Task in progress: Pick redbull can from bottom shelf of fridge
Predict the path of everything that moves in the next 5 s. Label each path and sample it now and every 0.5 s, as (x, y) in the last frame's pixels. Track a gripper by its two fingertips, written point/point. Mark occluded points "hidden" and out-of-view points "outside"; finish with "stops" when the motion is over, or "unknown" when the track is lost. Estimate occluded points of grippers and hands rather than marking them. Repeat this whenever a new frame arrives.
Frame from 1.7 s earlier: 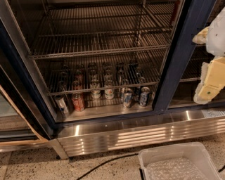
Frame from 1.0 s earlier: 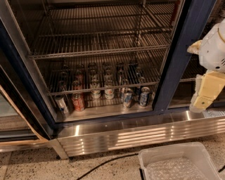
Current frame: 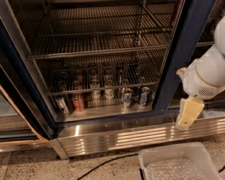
robot gripper: (177, 73)/(180, 128) (170, 85)/(173, 138) (166, 92)/(169, 144) (163, 98)/(165, 147) (157, 102)/(155, 147) (151, 106)/(146, 145) (150, 107)/(143, 144) (151, 106)/(142, 143) (151, 106)/(140, 140) (150, 106)/(139, 139) (148, 106)/(139, 139)

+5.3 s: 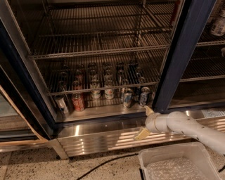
robot gripper: (145, 106)/(135, 139) (142, 104)/(130, 135) (142, 103)/(127, 132) (142, 102)/(125, 130) (143, 102)/(123, 128) (141, 103)/(122, 126) (136, 105)/(122, 120) (136, 101)/(122, 115) (136, 98)/(122, 112) (135, 94)/(120, 107) (133, 91)/(117, 105)

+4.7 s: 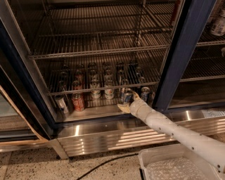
blue and silver Red Bull can: (128, 98) (128, 98) (128, 98) (127, 98) (126, 99) (126, 99) (126, 99) (125, 99) (125, 99) (126, 100) (127, 103)
robot gripper: (133, 92)/(118, 105) (133, 91)/(117, 104) (132, 92)/(118, 103) (131, 93)/(119, 101) (130, 94)/(119, 100) (130, 94)/(119, 100) (130, 94)/(119, 100) (129, 93)/(117, 98) (129, 92)/(117, 99) (130, 94)/(118, 101) (131, 96)/(119, 105)

